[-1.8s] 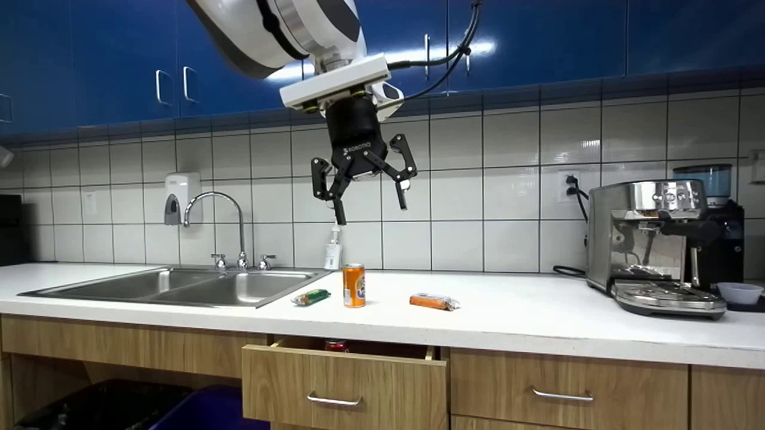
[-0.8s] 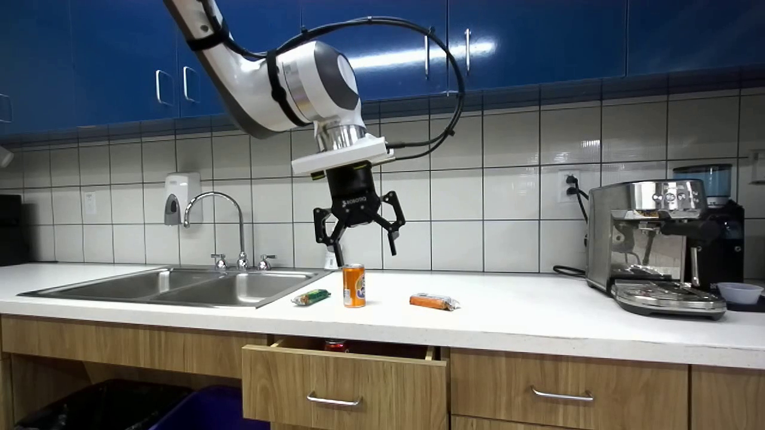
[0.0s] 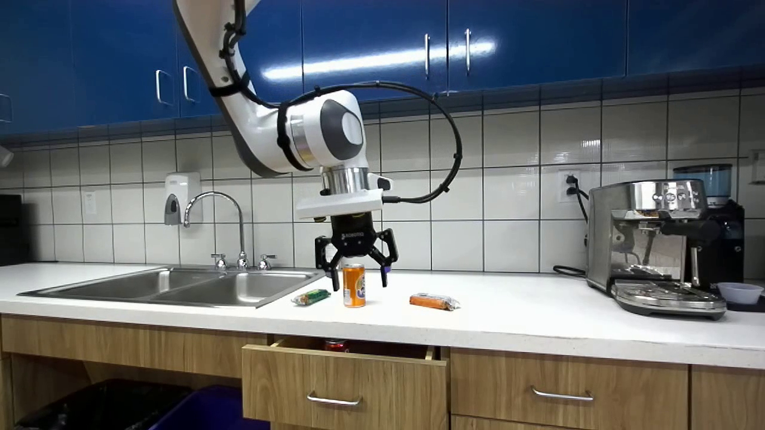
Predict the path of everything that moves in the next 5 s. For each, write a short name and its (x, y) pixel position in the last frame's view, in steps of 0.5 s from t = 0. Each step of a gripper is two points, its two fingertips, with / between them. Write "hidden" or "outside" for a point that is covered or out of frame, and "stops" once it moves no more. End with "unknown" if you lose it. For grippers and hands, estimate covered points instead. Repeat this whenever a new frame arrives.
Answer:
gripper: (384, 286)/(339, 291) (385, 303)/(341, 307) (382, 316)/(340, 320) (382, 318)/(341, 321) (379, 319)/(338, 323) (371, 323)/(331, 327) (359, 330)/(319, 333) (355, 337)/(315, 340) (354, 347)/(314, 348) (354, 352)/(314, 352) (351, 353)/(311, 352)

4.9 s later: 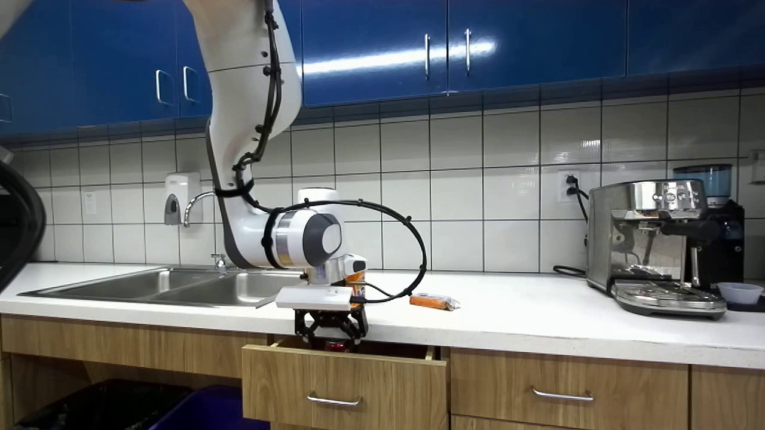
wooden drawer with metal handle: (344, 383) (344, 383) (343, 385) (341, 385) (338, 386) (336, 386) (334, 387) (332, 388) (331, 388) stops
red soda can: (337, 358) (337, 358) (335, 361) (332, 363) (329, 366) (326, 370) (323, 373) (320, 376) (318, 379) (315, 382) (312, 385)
gripper: (353, 353)/(313, 353) (345, 355)/(306, 352) (342, 360)/(303, 355) (340, 363)/(299, 358) (337, 366)/(295, 362) (333, 371)/(290, 366) (328, 375)/(285, 371) (323, 377)/(279, 373) (318, 379)/(274, 376) (315, 384)/(269, 381) (310, 387)/(263, 384)

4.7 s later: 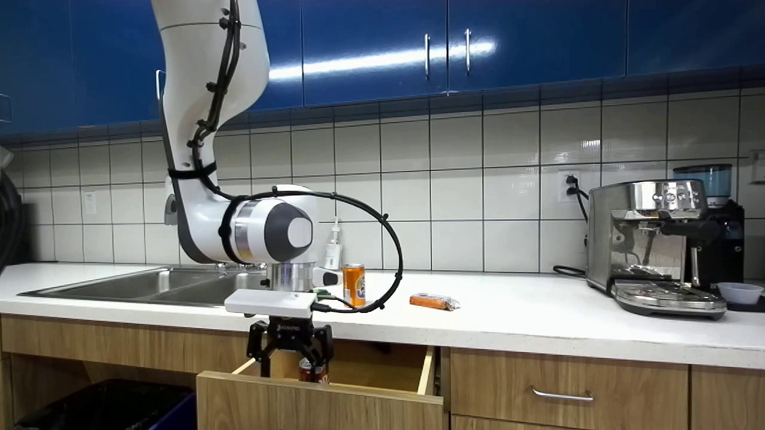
red soda can: (313, 383) (311, 386) (308, 389) (306, 392) (303, 395) stops
gripper: (313, 385)/(266, 382) (308, 388)/(260, 385) (303, 392)/(255, 389) (298, 396)/(249, 393) (292, 400)/(242, 396) (287, 399)/(238, 394) (285, 386)/(236, 382) (300, 351)/(253, 352) (329, 319)/(285, 320) stops

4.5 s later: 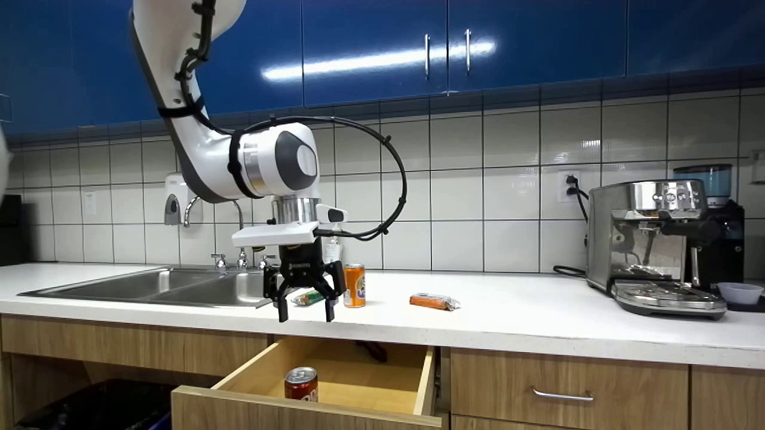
gripper: (330, 320)/(285, 322) (329, 321)/(285, 322) (327, 318)/(284, 317) (337, 302)/(295, 302) (361, 290)/(321, 291) (375, 287)/(336, 288) (375, 287)/(336, 288) (375, 287)/(336, 288) (373, 281)/(335, 283) (375, 270)/(338, 273) (375, 263)/(339, 267)

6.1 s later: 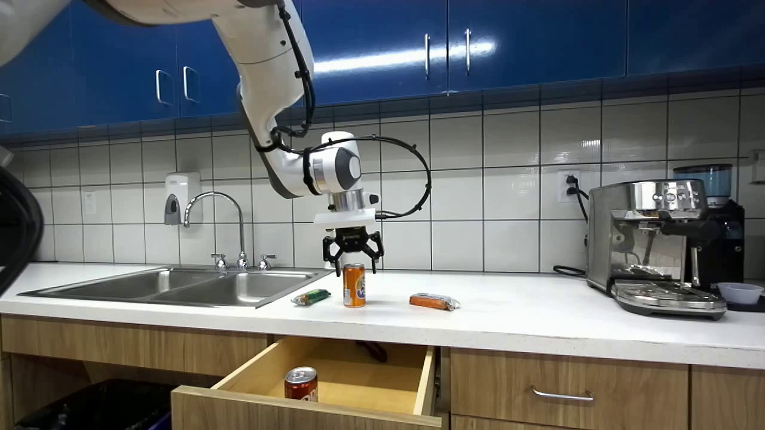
orange soda can: (354, 285) (354, 285) (354, 285) (353, 285) (350, 281) (345, 277) (340, 278) (335, 284) (335, 292) (339, 303) (352, 313)
gripper: (374, 273)/(340, 277) (371, 275)/(338, 278) (367, 278)/(342, 281) (366, 279)/(344, 281) (361, 275)/(339, 277) (357, 270)/(334, 273) (352, 271)/(328, 274) (347, 276)/(322, 279) (349, 284)/(322, 287) (353, 294)/(324, 297) (369, 304)/(339, 306)

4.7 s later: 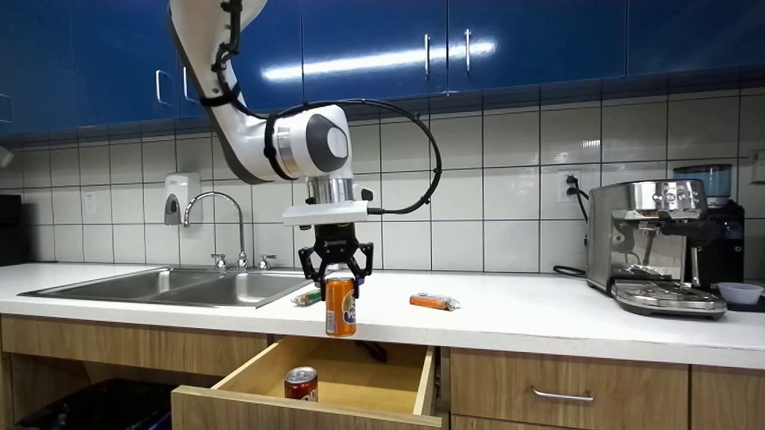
orange soda can: (341, 307) (358, 316) (367, 330) (374, 352) (372, 369) (371, 383) (369, 389) stops
gripper: (357, 298)/(327, 300) (375, 307)/(345, 309) (382, 320)/(353, 323) (388, 342)/(359, 345) (388, 361)/(358, 364) (385, 375)/(355, 378) (385, 383)/(355, 386) (384, 384)/(354, 387) (384, 384)/(354, 387) (388, 382)/(347, 386) (390, 376)/(346, 382)

